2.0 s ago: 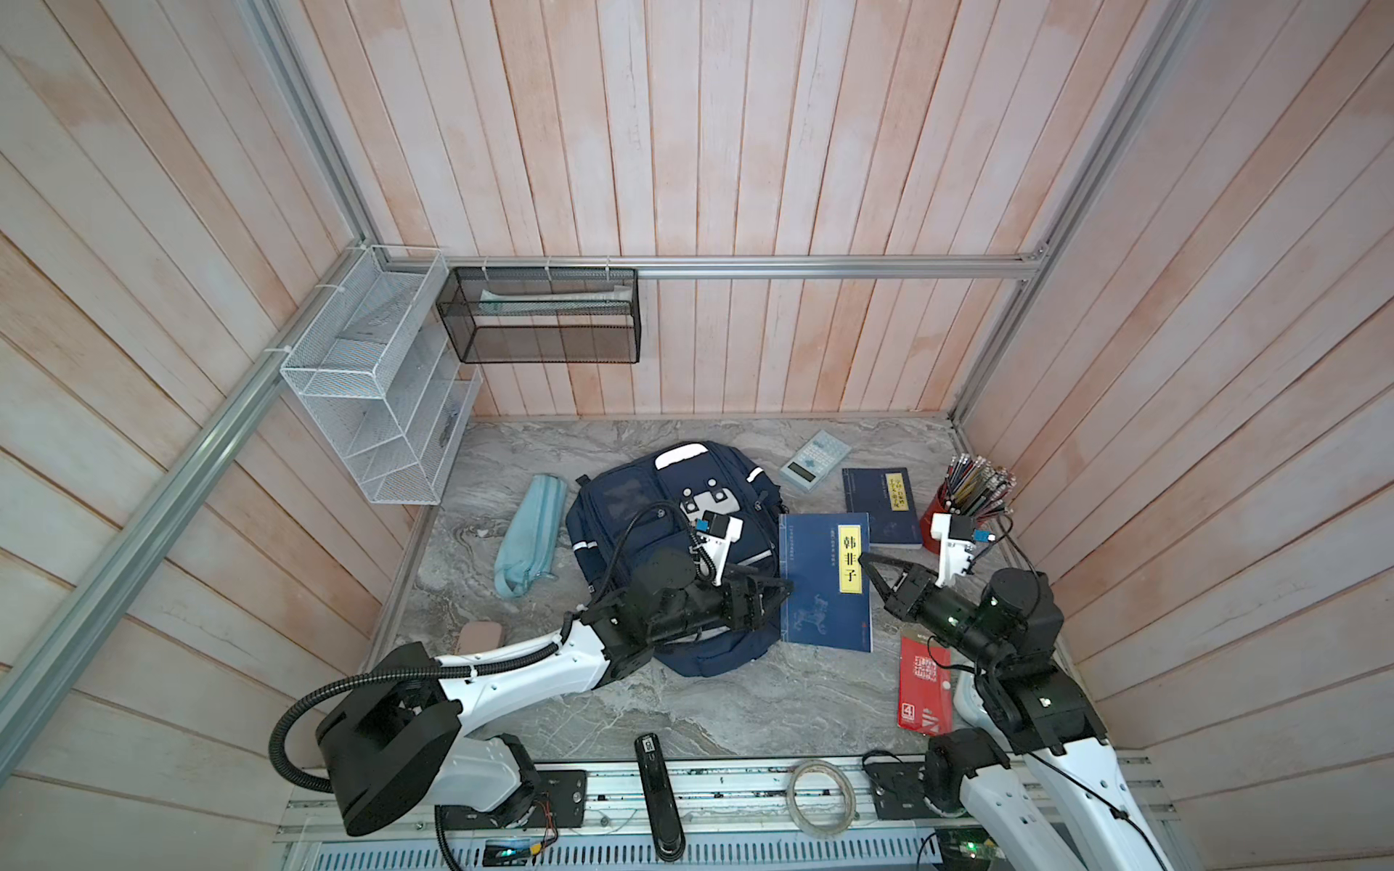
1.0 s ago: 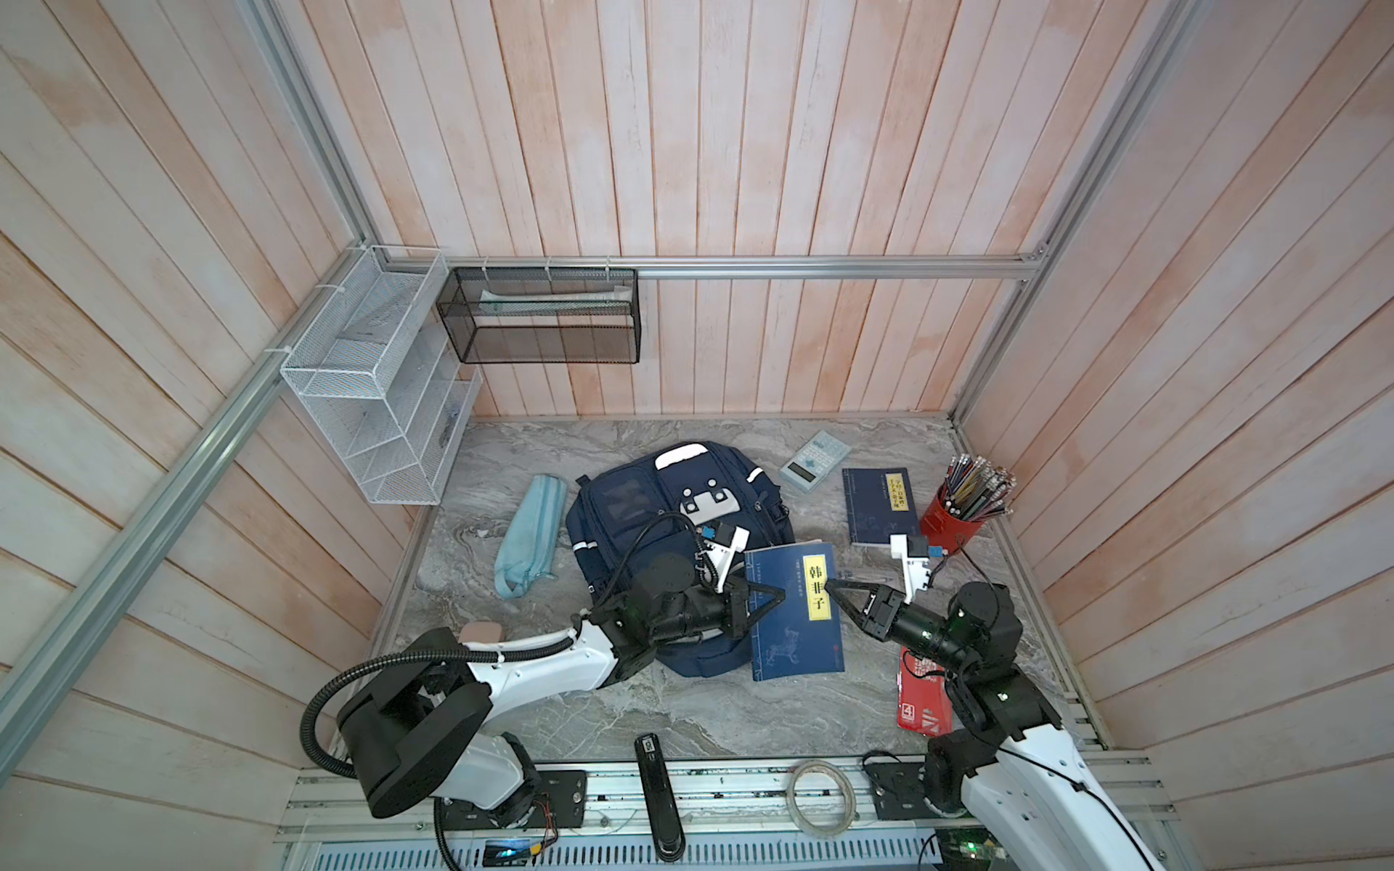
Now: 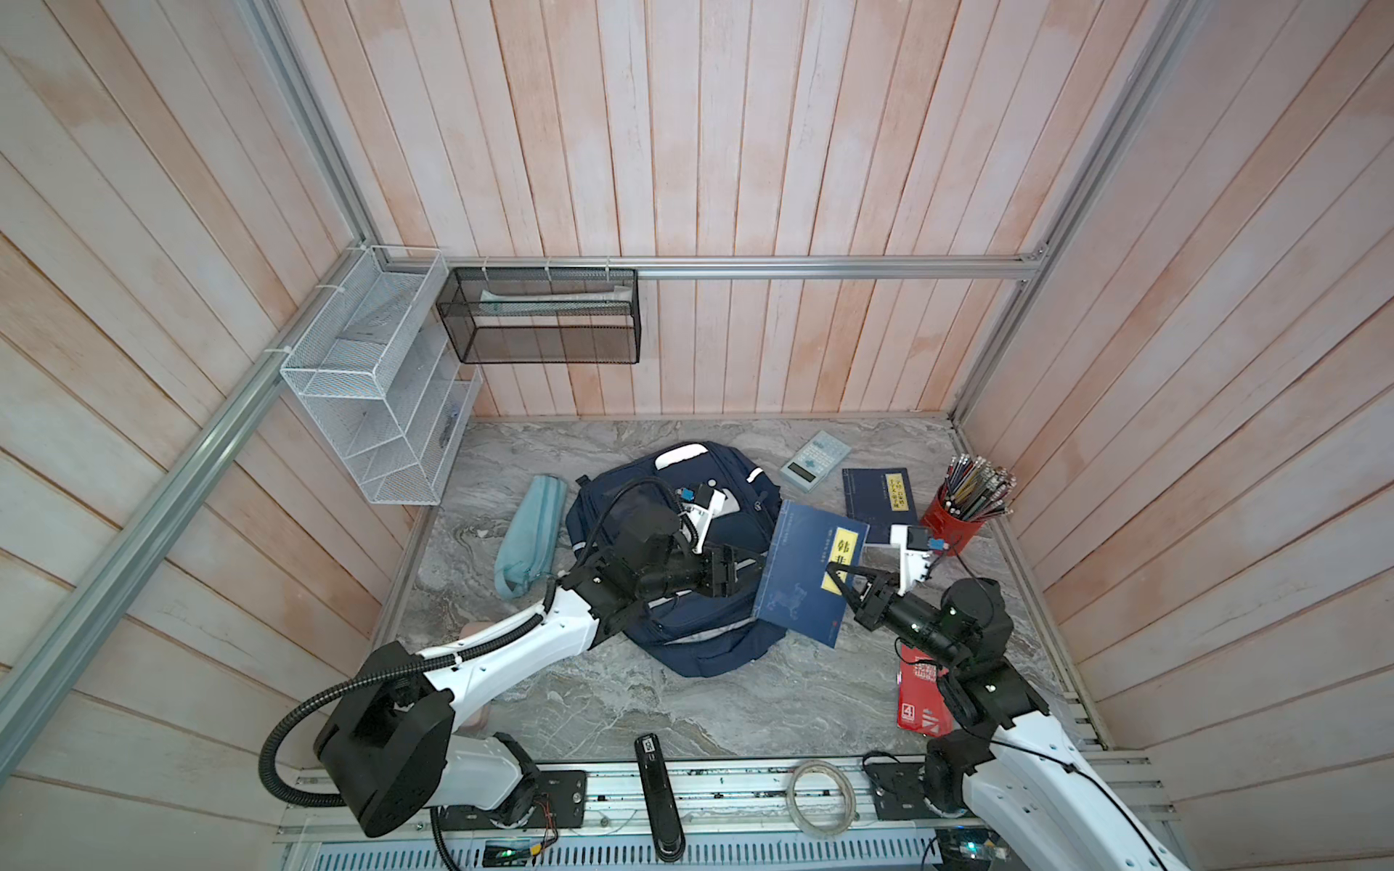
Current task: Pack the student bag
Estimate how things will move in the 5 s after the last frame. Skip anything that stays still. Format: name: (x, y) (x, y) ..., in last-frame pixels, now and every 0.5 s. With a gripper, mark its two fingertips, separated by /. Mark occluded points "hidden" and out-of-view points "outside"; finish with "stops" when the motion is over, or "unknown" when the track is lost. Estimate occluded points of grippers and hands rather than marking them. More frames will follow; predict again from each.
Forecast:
blue book with yellow label: (810, 573) (843, 573) (844, 583) (796, 593) hidden hidden hidden hidden hidden hidden hidden
robot's left gripper: (738, 556)/(763, 562) (719, 569)/(745, 583) (741, 553)/(742, 553) (745, 507)/(745, 507) (752, 494)/(752, 494) (747, 508)/(747, 509) (746, 514)/(746, 514) (745, 523)/(745, 523) (751, 511)/(790, 517) (802, 513)/(843, 521) (788, 542)/(827, 549)
robot's right gripper: (830, 565)/(831, 565) (882, 557)/(884, 558) (858, 592)/(859, 593) (820, 593)/(821, 595) (749, 527)/(750, 528) (740, 528)/(751, 539) (720, 539)/(723, 541) (741, 562)/(762, 571) (815, 528)/(856, 544) (843, 468)/(888, 480) (863, 455)/(908, 466)

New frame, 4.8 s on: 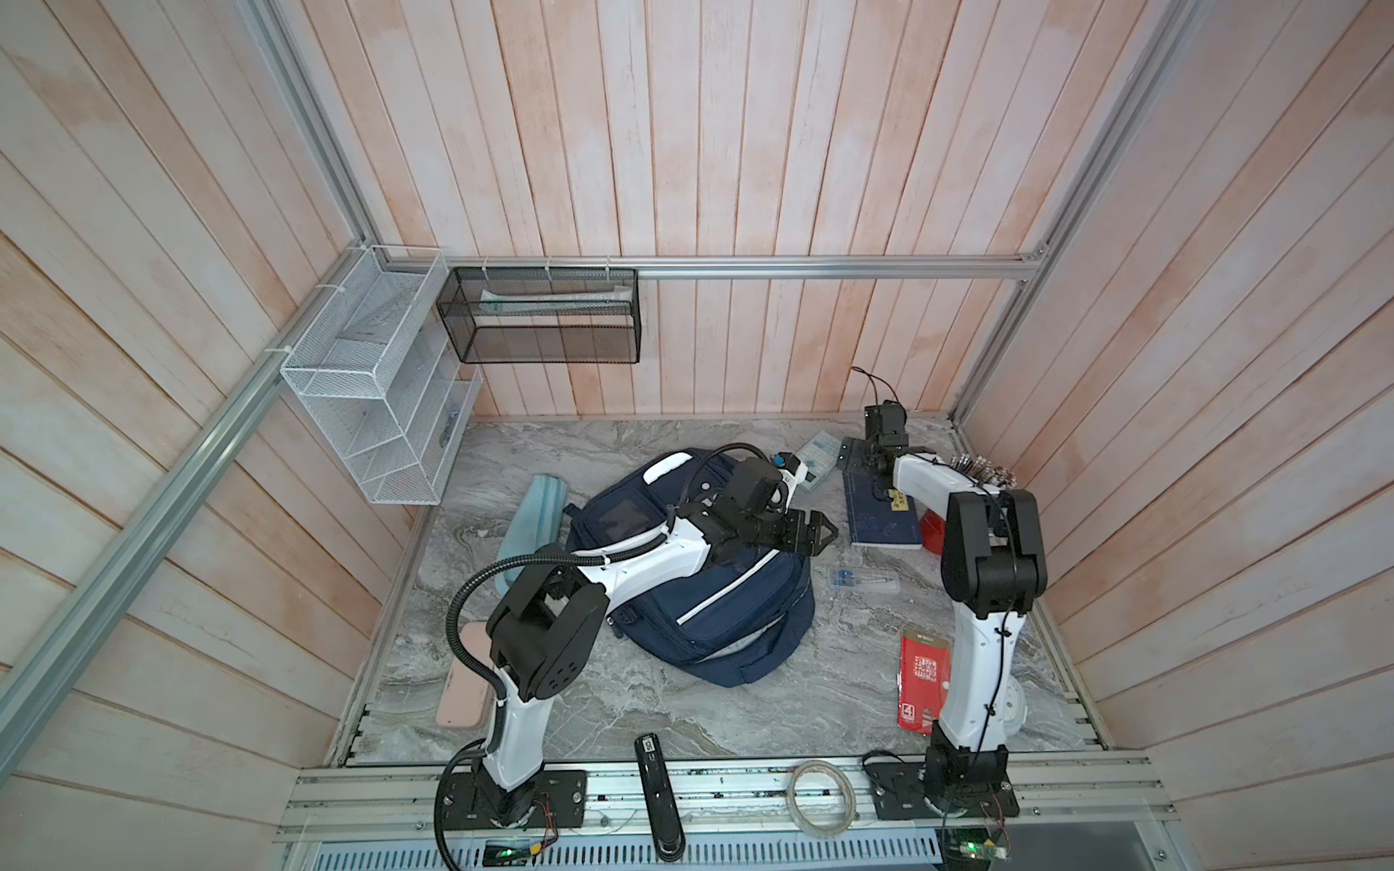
blue book with yellow label: (880, 505) (874, 511) (868, 522) (863, 551) (863, 571) (865, 562) (867, 553) (863, 540) (854, 549) (860, 546) (872, 543)
small clear plastic case: (869, 575) (869, 575) (869, 579) (870, 600) (875, 628) stops
robot's left gripper: (797, 525)/(837, 533) (790, 541)/(828, 548) (799, 525)/(840, 536) (808, 530)/(832, 535) (812, 539)/(831, 542) (811, 538)/(831, 540) (798, 526)/(828, 526) (804, 525)/(831, 524) (815, 533)/(837, 531) (826, 530)/(844, 527) (840, 523)/(844, 521)
robot's right gripper: (848, 455)/(893, 465) (866, 463)/(910, 474) (850, 482)/(888, 493) (844, 503)/(875, 511) (857, 522)/(873, 526) (867, 518)/(867, 518) (875, 491)/(875, 491) (871, 478)/(872, 479) stops

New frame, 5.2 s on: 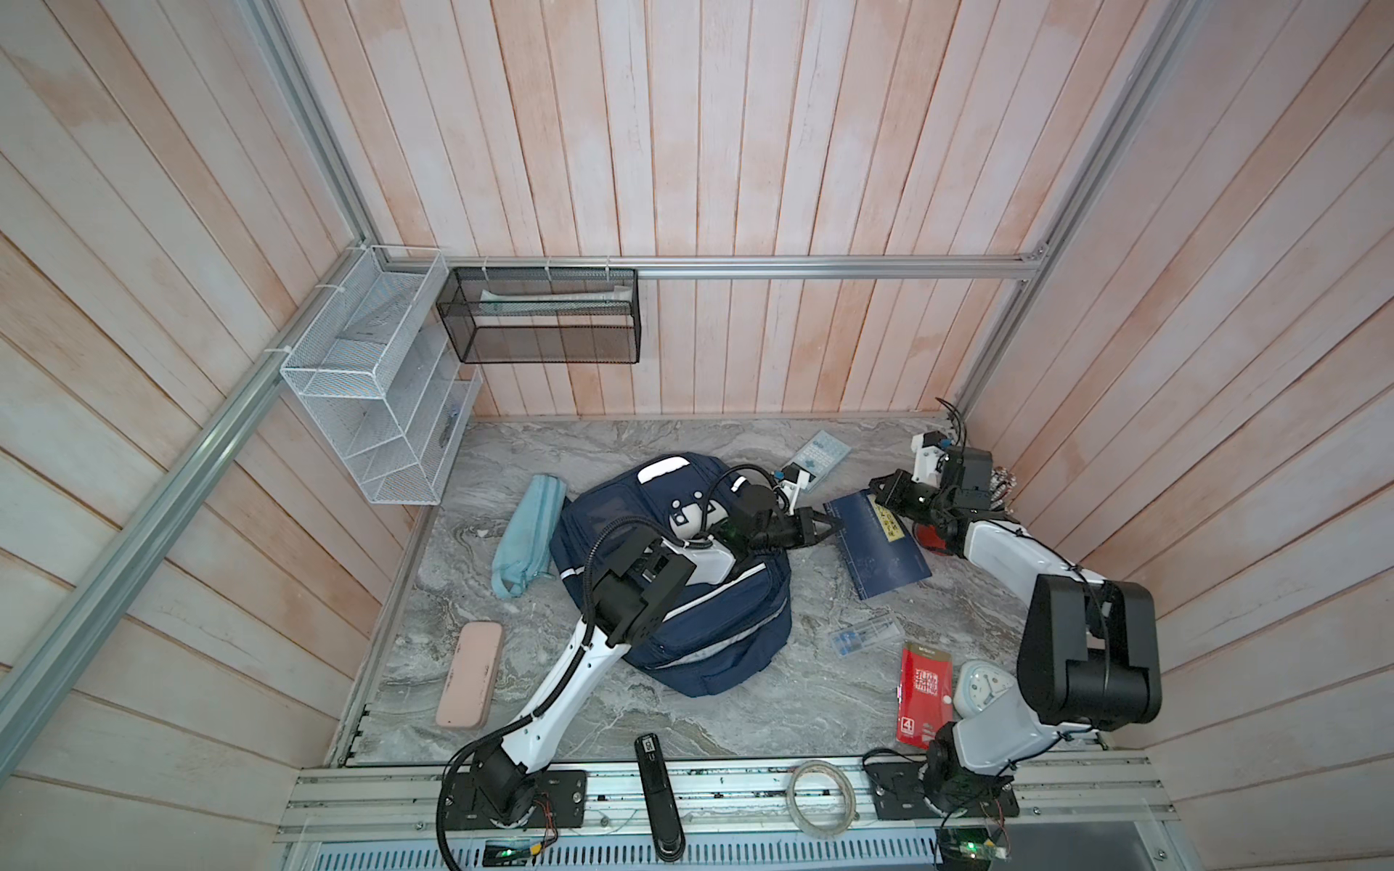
blue book with yellow label: (878, 542) (850, 514) (820, 512) (817, 506) (838, 508) (844, 514) (830, 545) (810, 584) hidden hidden hidden
robot's left gripper: (841, 524)/(842, 523) (817, 498)/(818, 498) (789, 482)/(790, 482) (761, 488)/(768, 487) (738, 560)/(763, 572) (728, 602)/(756, 623) (748, 608)/(748, 608) (742, 515)/(744, 516) (746, 518)/(748, 519) (746, 522)/(748, 522) (747, 532)/(749, 532)
robot's right gripper: (871, 483)/(871, 483) (870, 472)/(899, 486) (821, 468)/(834, 465) (809, 476)/(810, 476) (856, 476)/(858, 477) (857, 481)/(860, 482) (855, 496)/(857, 496) (815, 553)/(817, 554) (757, 525)/(758, 527) (716, 504)/(731, 524) (735, 547)/(759, 557)

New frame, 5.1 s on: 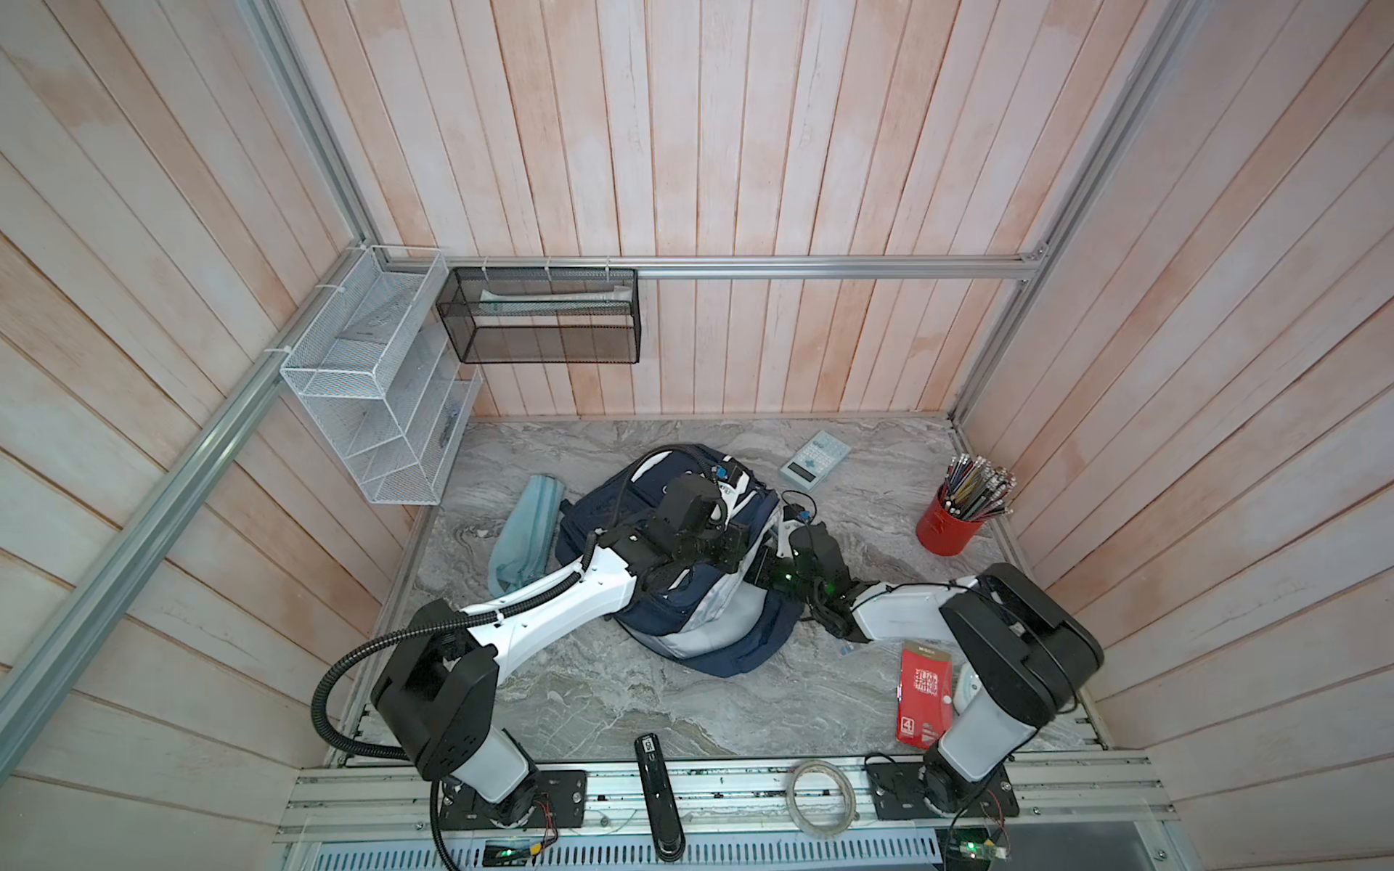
navy blue backpack: (684, 557) (684, 557) (687, 557) (693, 557) (693, 554) (693, 551) (695, 550) (690, 540) (688, 531) (708, 540) (708, 537)
robot's left gripper: (748, 534)/(749, 535) (746, 534)/(748, 534) (752, 542)/(753, 542) (722, 539)/(766, 546) (616, 588)/(656, 580) (597, 607)/(629, 589) (623, 589)/(623, 588) (627, 578)/(627, 578) (638, 596)/(638, 595) (656, 592)/(656, 592) (656, 587)/(656, 587)
robot's right gripper: (730, 554)/(746, 560) (710, 553)/(731, 560) (748, 561)/(772, 569) (772, 592)/(801, 595) (740, 621)/(764, 621) (768, 578)/(789, 580) (748, 598)/(774, 590) (689, 642)/(717, 630) (697, 625)/(723, 611) (664, 639)/(698, 618) (674, 606)/(675, 606)

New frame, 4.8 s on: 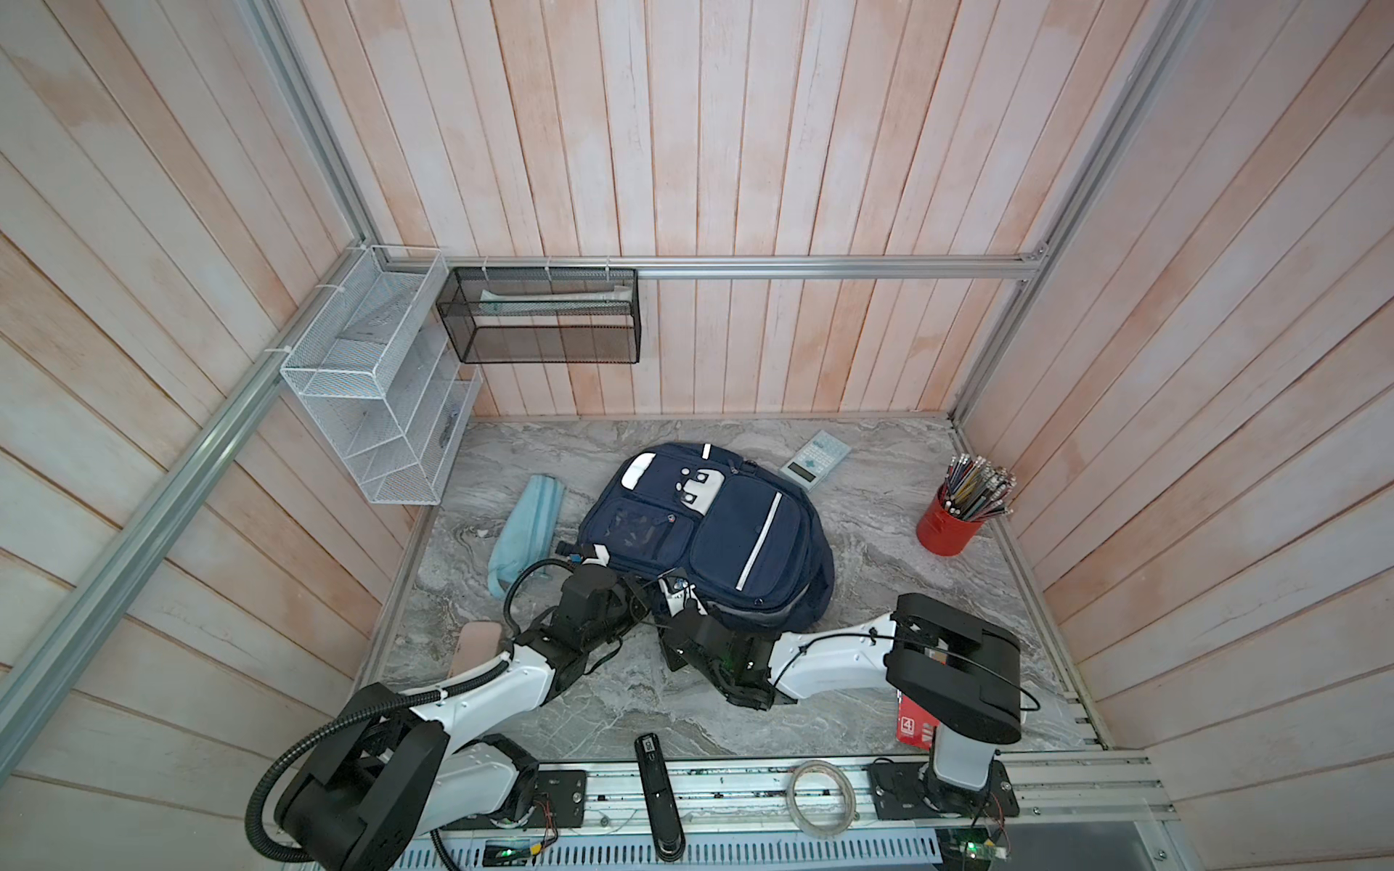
navy blue backpack: (708, 538) (708, 536) (708, 536) (706, 525) (688, 525) (686, 523) (680, 527) (675, 531) (693, 531) stops
robot's left gripper: (655, 589)/(655, 589) (657, 586)/(657, 586) (649, 584)/(649, 584) (627, 556)/(647, 542) (646, 597)/(666, 580) (683, 602)/(685, 600) (669, 599)/(669, 599) (634, 588)/(637, 586) (592, 564)/(614, 549) (648, 615)/(667, 596) (654, 609)/(654, 609)
robot's right gripper: (656, 617)/(679, 605) (691, 615)/(692, 614) (753, 620)/(755, 619) (756, 630)/(758, 629) (699, 622)/(700, 622) (686, 628)/(688, 627) (766, 590)/(767, 590) (758, 609)/(759, 608) (682, 619)/(684, 618) (661, 634)/(662, 634) (665, 635)/(666, 634)

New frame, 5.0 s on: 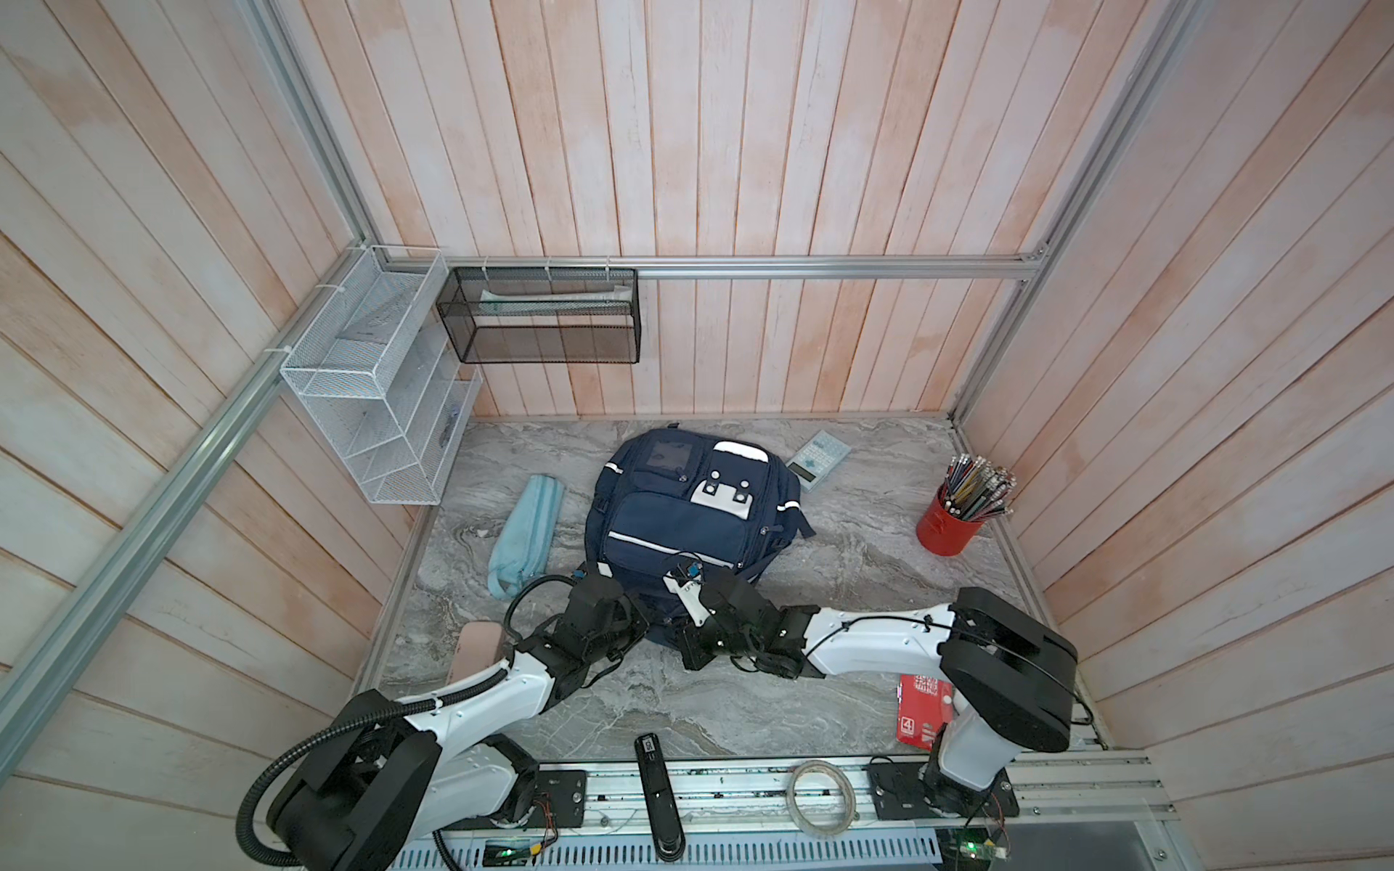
robot's left gripper: (654, 609)/(654, 609) (623, 602)/(623, 602) (626, 608)/(626, 608) (610, 604)/(610, 604) (598, 601)/(599, 600) (584, 567)/(597, 560) (588, 539)/(611, 528) (641, 542)/(674, 535) (660, 614)/(684, 609) (644, 608)/(666, 602) (658, 584)/(681, 583)
robot's right gripper: (665, 635)/(666, 634) (761, 596)/(763, 595) (778, 584)/(779, 584) (787, 540)/(830, 543) (773, 518)/(796, 522) (782, 581)/(799, 582) (769, 589)/(798, 581) (733, 565)/(768, 538) (707, 580)/(737, 551) (717, 558)/(718, 557) (719, 562)/(721, 562)

